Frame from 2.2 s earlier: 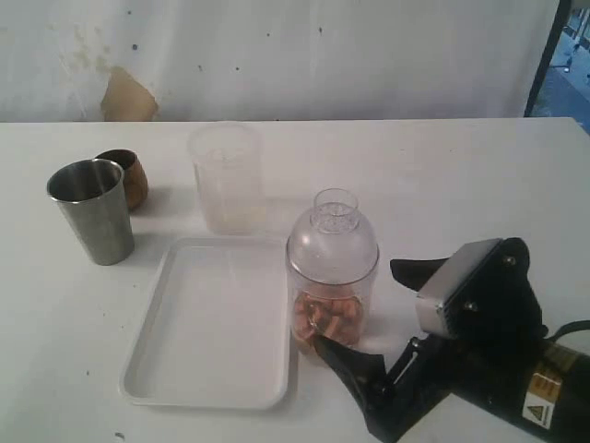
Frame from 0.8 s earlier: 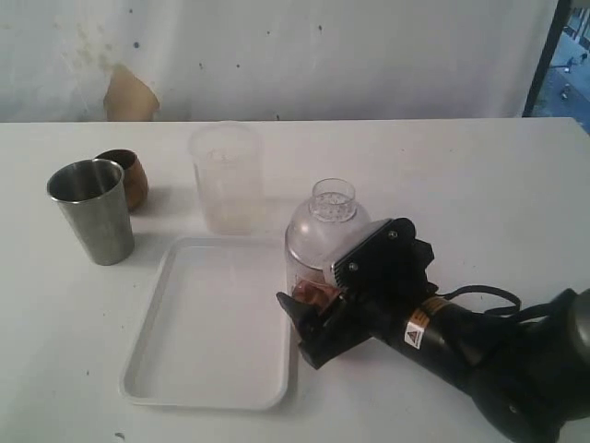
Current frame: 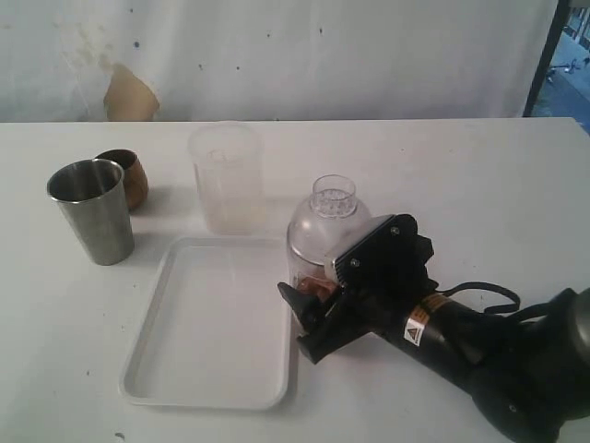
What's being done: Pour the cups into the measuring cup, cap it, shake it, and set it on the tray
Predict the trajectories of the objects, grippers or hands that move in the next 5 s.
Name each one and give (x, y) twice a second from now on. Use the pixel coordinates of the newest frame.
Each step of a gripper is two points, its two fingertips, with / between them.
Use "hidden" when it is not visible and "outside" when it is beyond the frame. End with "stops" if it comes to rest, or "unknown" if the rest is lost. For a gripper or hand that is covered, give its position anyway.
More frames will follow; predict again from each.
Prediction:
clear plastic shaker: (330, 259) (356, 226) (383, 205) (379, 200) (386, 186) (374, 184) (373, 181) (367, 177) (362, 171) (376, 160) (374, 154)
robot's right gripper: (285, 290)/(343, 242) (309, 266)/(372, 225) (321, 225)/(384, 192) (325, 212)/(388, 185) (316, 206)/(379, 177) (322, 200)/(386, 174) (315, 198)/(378, 170) (309, 191)/(373, 163) (311, 184)/(378, 157) (317, 174)/(386, 148) (321, 174)/(390, 144)

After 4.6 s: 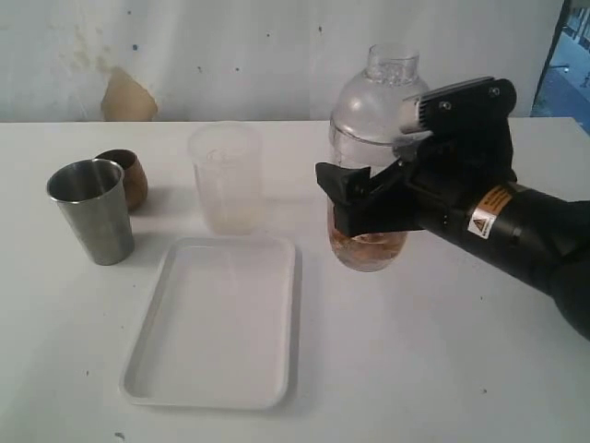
clear plastic shaker: (377, 159) (373, 152) (372, 98) (344, 85) (321, 84) (303, 84) (299, 87) (292, 91) (287, 88) (291, 81) (297, 73)
robot's right gripper: (319, 172)/(388, 147) (320, 171)/(388, 139) (327, 109)/(388, 89) (298, 98)/(349, 75) (291, 103)/(335, 66) (280, 105)/(313, 54) (282, 111)/(309, 57) (276, 118)/(286, 58) (279, 115)/(274, 54) (289, 105)/(279, 45) (296, 99)/(280, 42)

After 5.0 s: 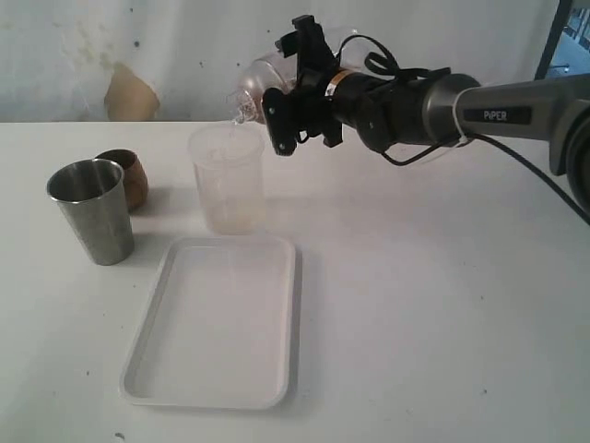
clear plastic shaker: (297, 73) (296, 70) (295, 65) (292, 52) (293, 53) (294, 54) (294, 54) (293, 54) (287, 48) (277, 39) (275, 43)
robot's right gripper: (296, 99)/(280, 42) (297, 96)/(279, 39) (297, 88)/(276, 33) (295, 69)/(272, 15) (296, 68)/(272, 15) (298, 66)/(270, 16) (298, 65)/(269, 16) (299, 62)/(268, 14) (300, 59)/(265, 14) (287, 38)/outside (285, 38)/outside

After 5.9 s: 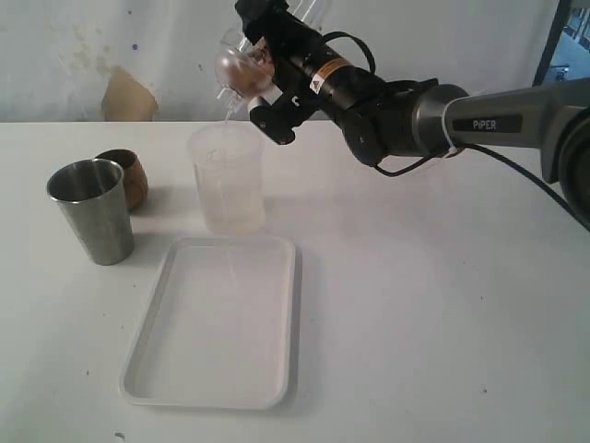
clear plastic shaker: (272, 51) (272, 52) (271, 53) (271, 53) (270, 51) (279, 48) (302, 42) (334, 40) (289, 53) (237, 128) (219, 196)
robot's right gripper: (279, 42)/(242, 0) (279, 44)/(242, 3) (280, 48)/(243, 8) (280, 49)/(243, 8) (280, 48)/(244, 6) (284, 51)/(250, 7) (288, 64)/outside (320, 40)/(380, 24) (248, 64)/(298, 43) (205, 171)/(229, 125) (181, 250)/(204, 207)

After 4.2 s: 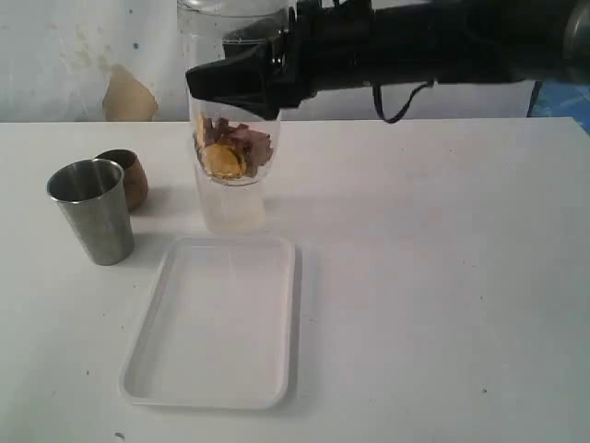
clear plastic shaker: (235, 61) (238, 174) (206, 210) (204, 194) (181, 208) (175, 190) (181, 196) (188, 202) (191, 206) (192, 209) (191, 214)
robot's right gripper: (193, 84)/(224, 52) (201, 206)/(225, 164) (173, 246)/(197, 202) (177, 225)/(205, 180) (145, 247)/(170, 197) (149, 220)/(171, 176) (154, 240)/(171, 199) (157, 232)/(178, 191) (163, 244)/(180, 200) (162, 250)/(179, 203) (169, 256)/(183, 199)

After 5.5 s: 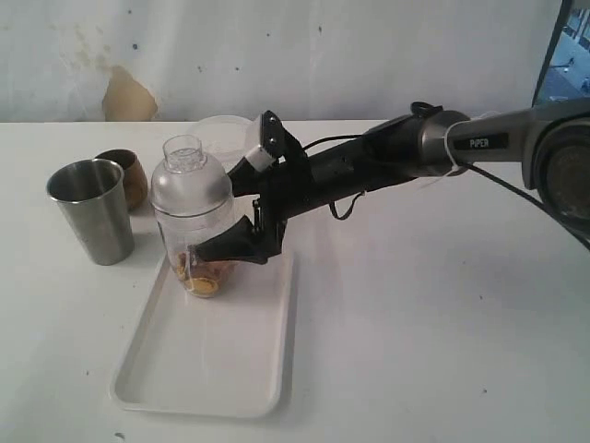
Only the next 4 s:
robot's right gripper: (198, 257)/(206, 201) (212, 264)/(216, 206) (227, 228)/(240, 175) (242, 204)/(261, 152) (301, 134)/(356, 93) (358, 30)/outside (474, 3)/outside outside outside

